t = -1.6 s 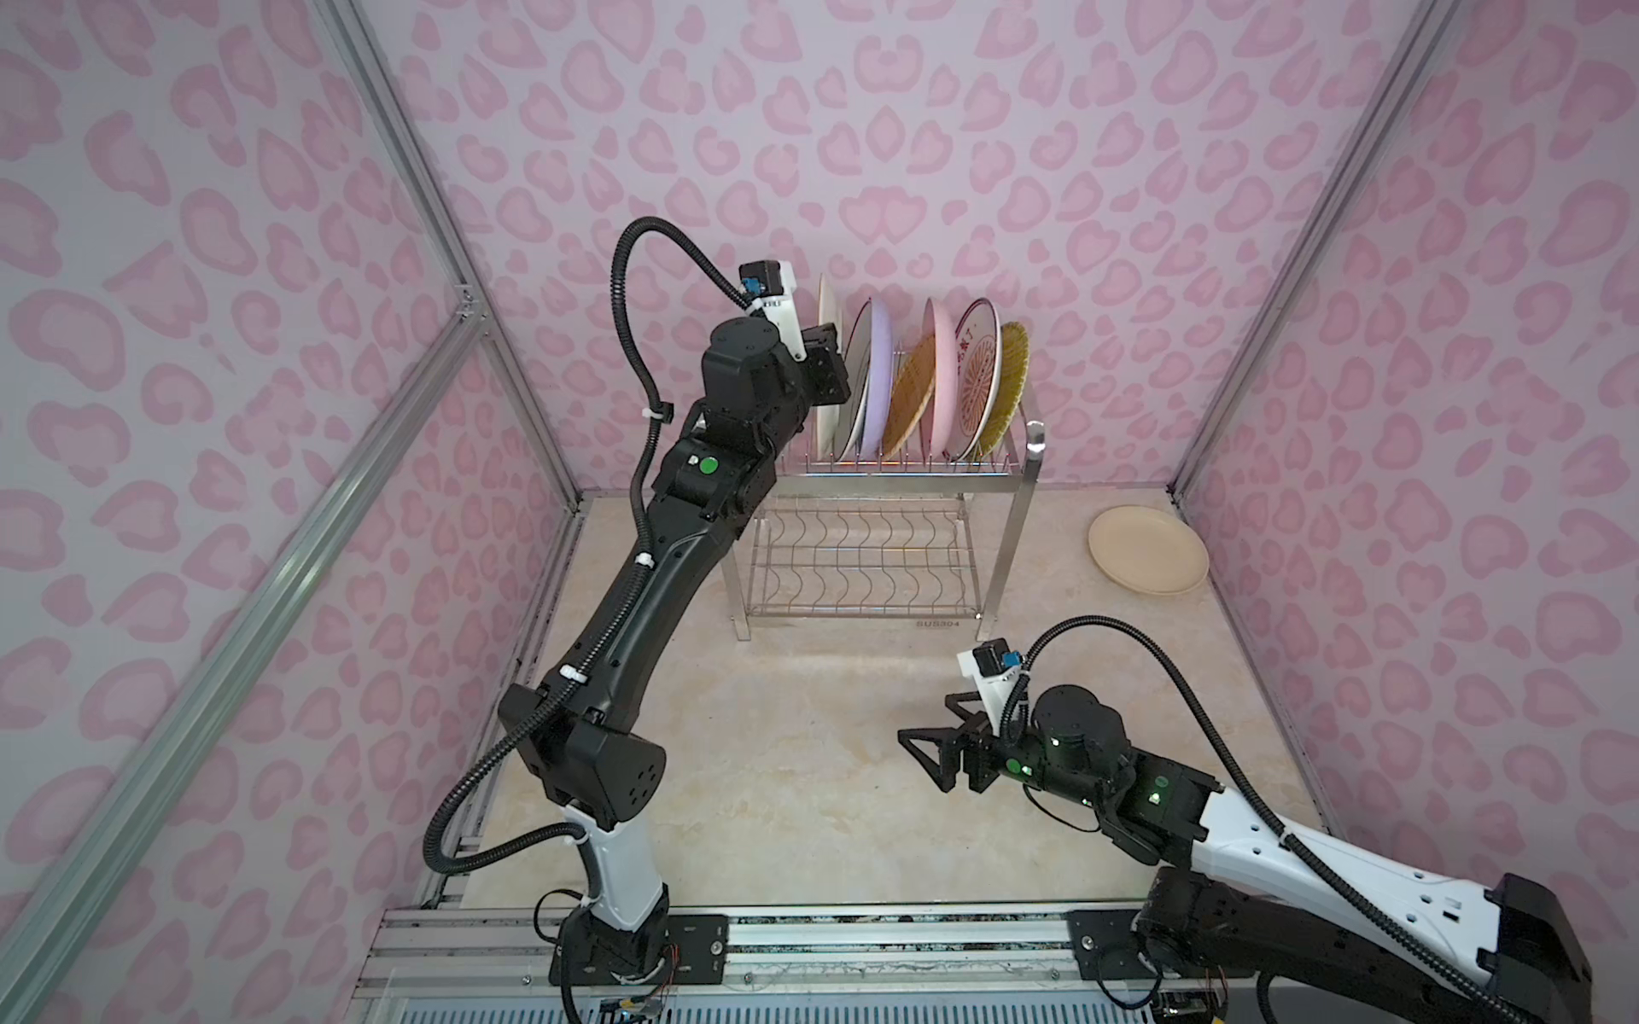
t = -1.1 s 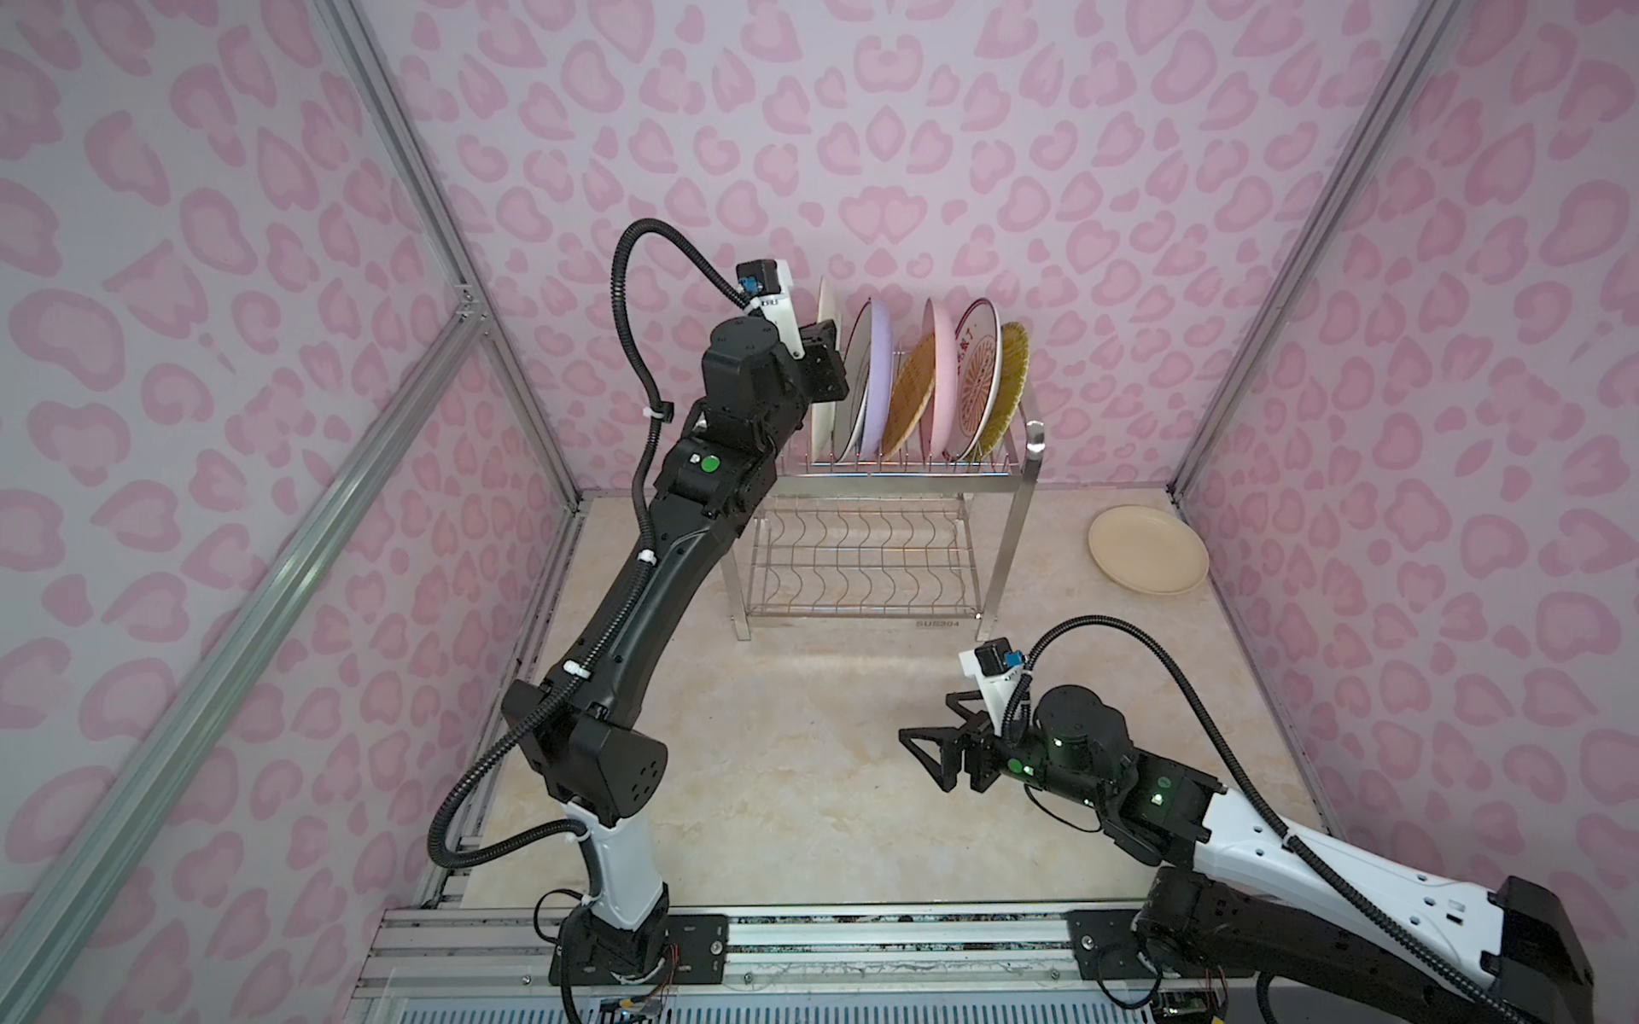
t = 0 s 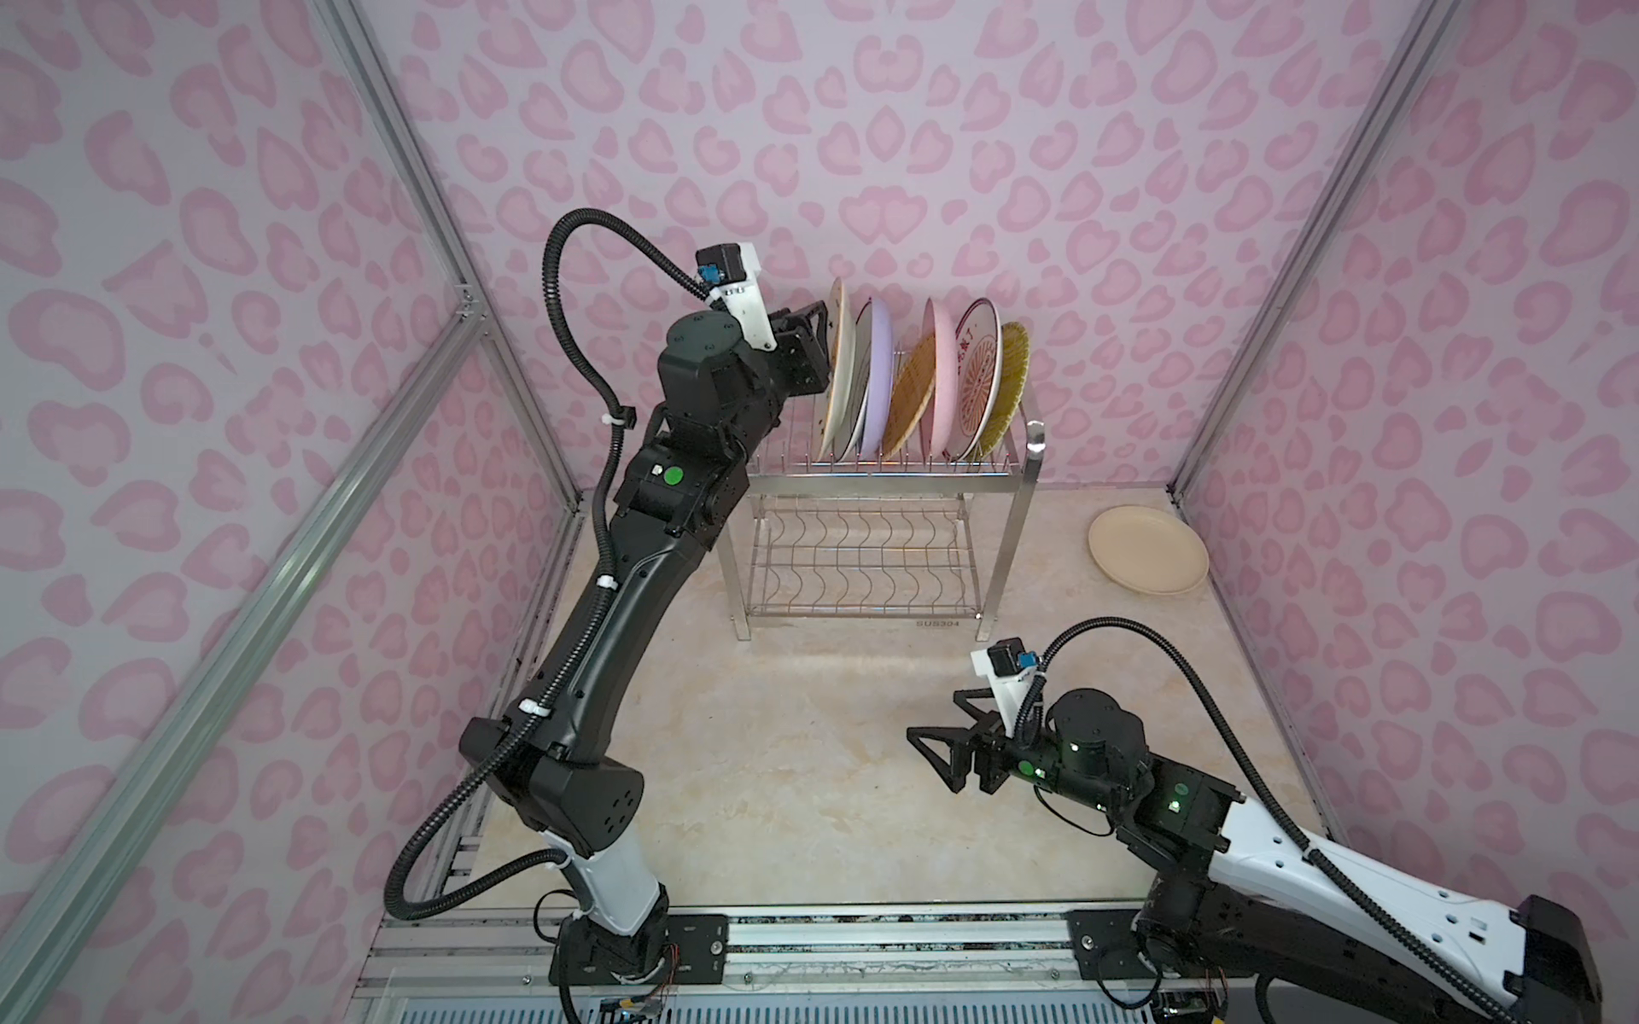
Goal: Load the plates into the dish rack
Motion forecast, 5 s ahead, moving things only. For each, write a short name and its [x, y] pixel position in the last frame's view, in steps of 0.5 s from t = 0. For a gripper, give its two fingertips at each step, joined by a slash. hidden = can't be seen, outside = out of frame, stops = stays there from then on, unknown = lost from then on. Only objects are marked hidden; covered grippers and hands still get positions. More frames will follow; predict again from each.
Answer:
plain beige plate: [1147, 548] [1147, 548] [1147, 548] [1147, 548] [1147, 548] [1147, 548] [1150, 548] [1157, 549] [1172, 561] [1177, 590] [1142, 632]
robot's left gripper: [791, 312]/[823, 306] [701, 389]/[761, 370] [705, 555]/[743, 563] [722, 649]/[768, 678] [724, 667]/[775, 694] [725, 668]/[777, 694] [723, 666]/[775, 690] [719, 665]/[772, 688] [716, 665]/[768, 689] [725, 666]/[776, 685] [777, 662]/[812, 660]
robot's right gripper: [909, 733]/[951, 699] [945, 688]/[996, 659] [1023, 634]/[1083, 643] [1086, 609]/[1121, 653] [1141, 580]/[1153, 624] [1160, 585]/[1160, 615] [1154, 591]/[1153, 605] [1150, 609]/[1150, 612] [1167, 614]/[1167, 616] [1218, 670]/[1219, 672] [1184, 686]/[1187, 688]

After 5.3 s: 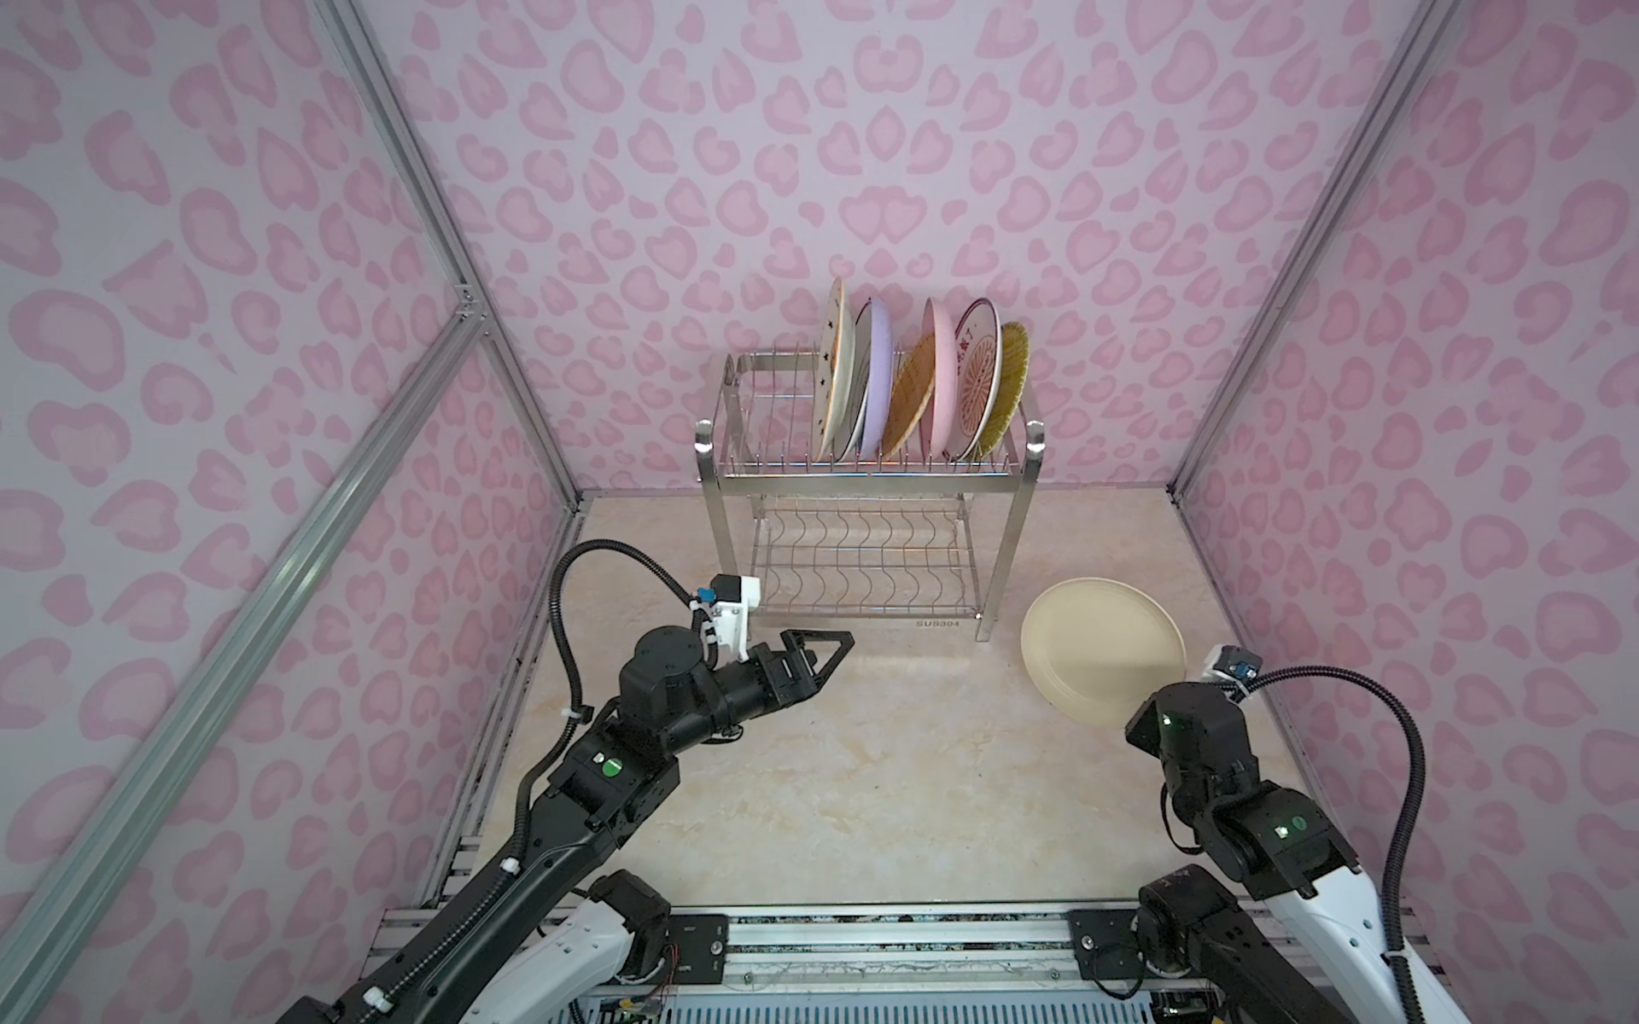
plain beige plate: [1104, 650] [1009, 648] [960, 637] [940, 635] [933, 629] [887, 616] [769, 608] [656, 524] [694, 382] [745, 315] [779, 328]
robot's left gripper: [816, 656]/[852, 641] [874, 647]/[904, 613] [910, 635]/[920, 594] [911, 614]/[911, 592] [918, 592]/[918, 589] [892, 599]/[892, 596] [785, 634]/[787, 633] [710, 582]/[714, 584] [761, 448]/[766, 451] [765, 388]/[768, 391] [786, 382]/[788, 385]
robot's right gripper: [1167, 695]/[1170, 696] [1084, 666]/[1087, 666] [1023, 647]/[1026, 647] [1012, 646]/[1015, 645] [1000, 654]/[1026, 650] [981, 676]/[1061, 649] [962, 702]/[1031, 663] [946, 713]/[1009, 671] [949, 719]/[1011, 677] [948, 731]/[1007, 689] [928, 741]/[983, 695]

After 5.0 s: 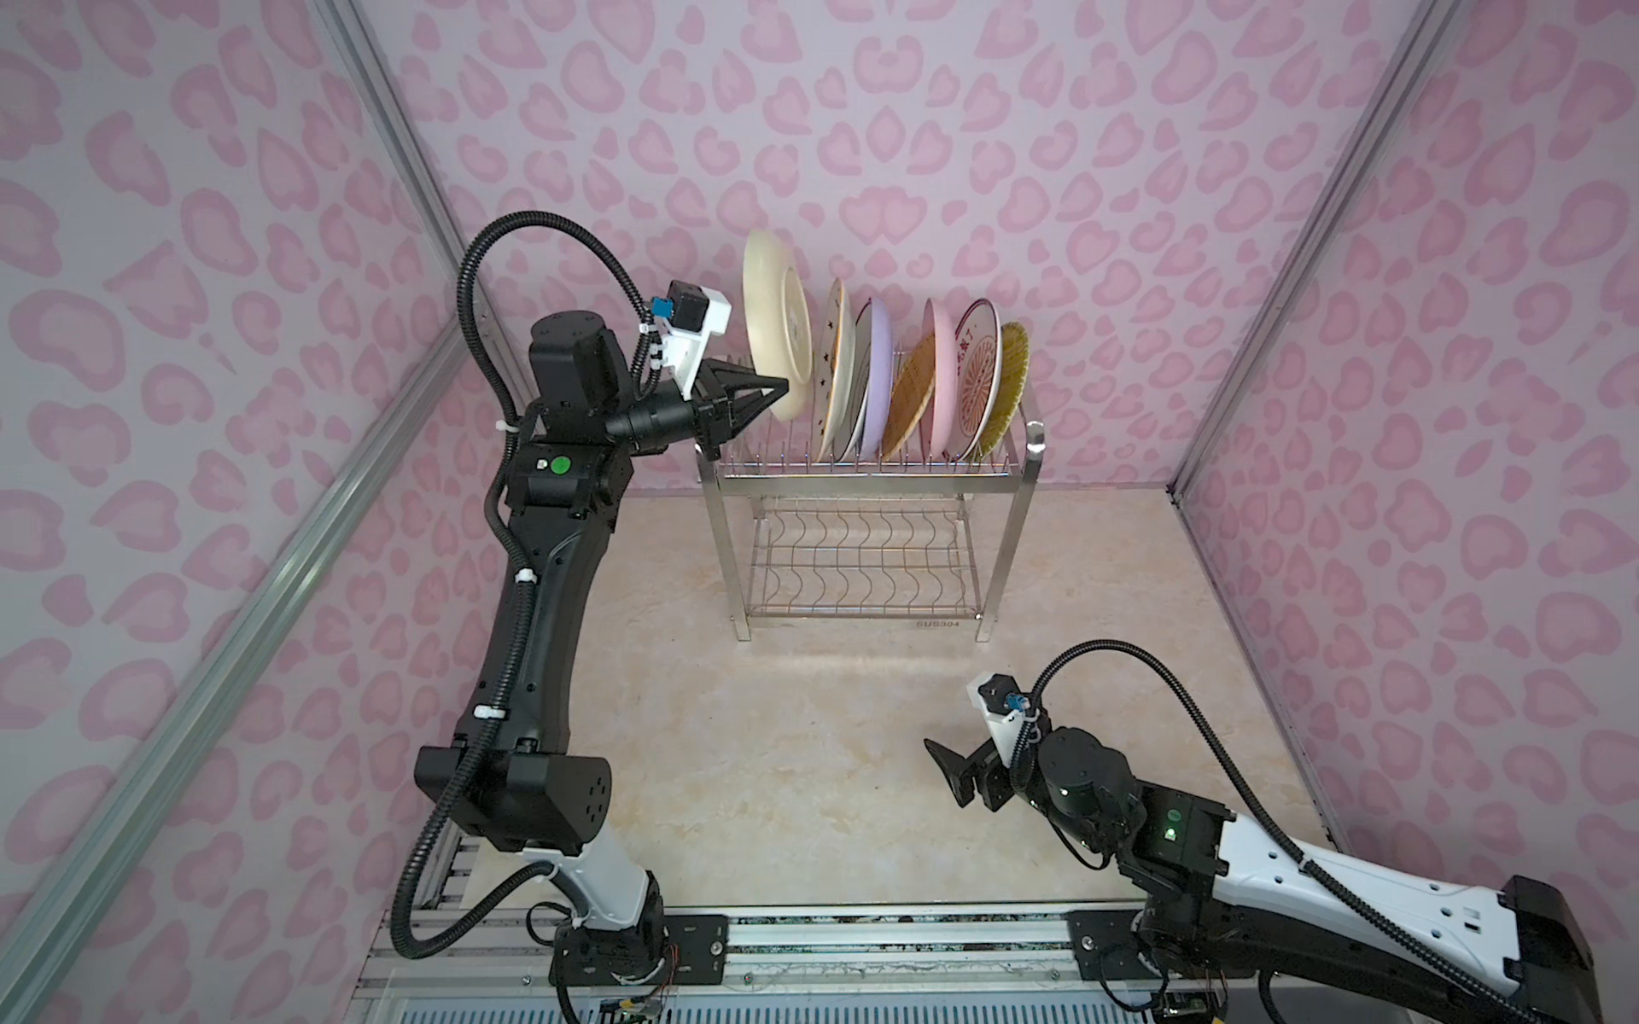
plain beige plate: [779, 328] [786, 358] [794, 375] stops
robot's left gripper: [786, 382]/[788, 385] [794, 405]/[796, 407] [804, 419]/[805, 421] [807, 424]/[809, 426] [806, 428]/[809, 432] [800, 422]/[812, 434] [781, 397]/[824, 440] [769, 405]/[815, 452] [754, 440]/[798, 481] [670, 544]/[731, 546] [588, 669]/[654, 634]
robot's right gripper: [928, 741]/[983, 695] [919, 743]/[974, 697] [914, 742]/[968, 697] [912, 744]/[966, 699] [911, 742]/[965, 697] [911, 741]/[965, 696] [913, 739]/[967, 694] [928, 723]/[984, 678] [955, 685]/[1011, 634] [1062, 570]/[1138, 553] [1154, 570]/[1220, 599]

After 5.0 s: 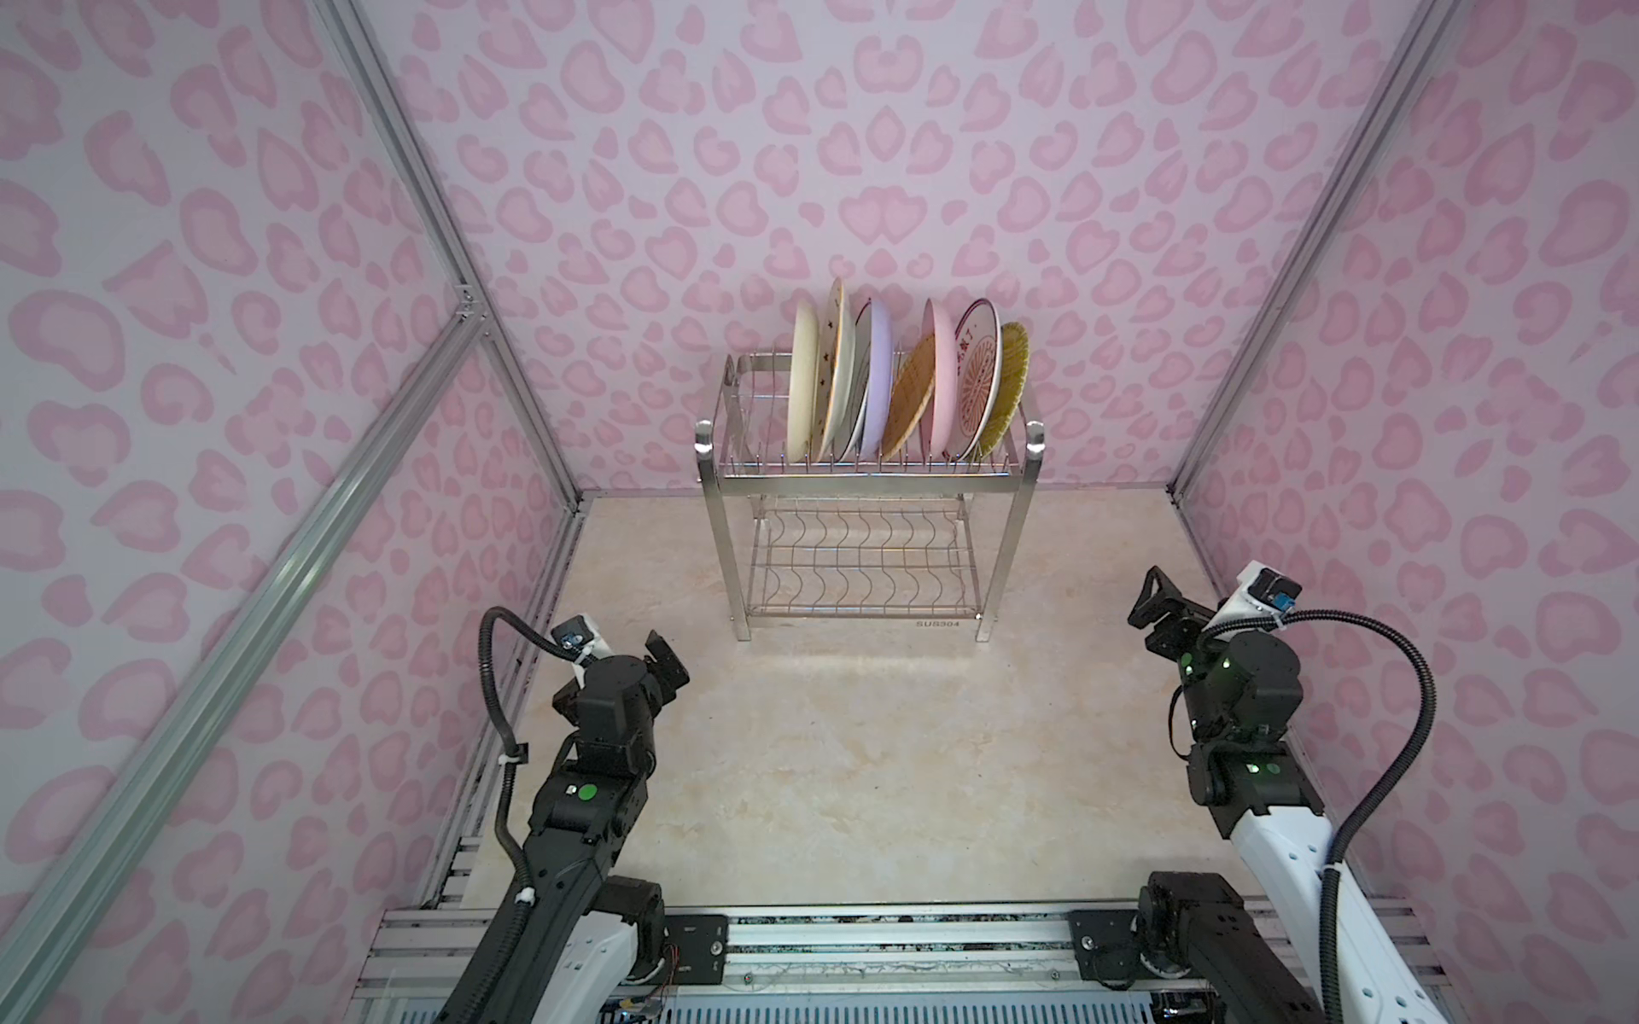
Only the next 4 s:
robot's left gripper: [588, 669]/[654, 634] [568, 681]/[631, 647] [599, 653]/[664, 633] [604, 634]/[668, 616] [609, 649]/[673, 633] [608, 635]/[671, 619] stops
robot's right gripper: [1154, 570]/[1220, 599] [1117, 609]/[1181, 632] [1103, 604]/[1169, 621] [1096, 625]/[1165, 637] [1075, 646]/[1142, 651] [1080, 614]/[1147, 621] [1079, 616]/[1146, 622] [1085, 635]/[1152, 642] [1079, 614]/[1145, 619]

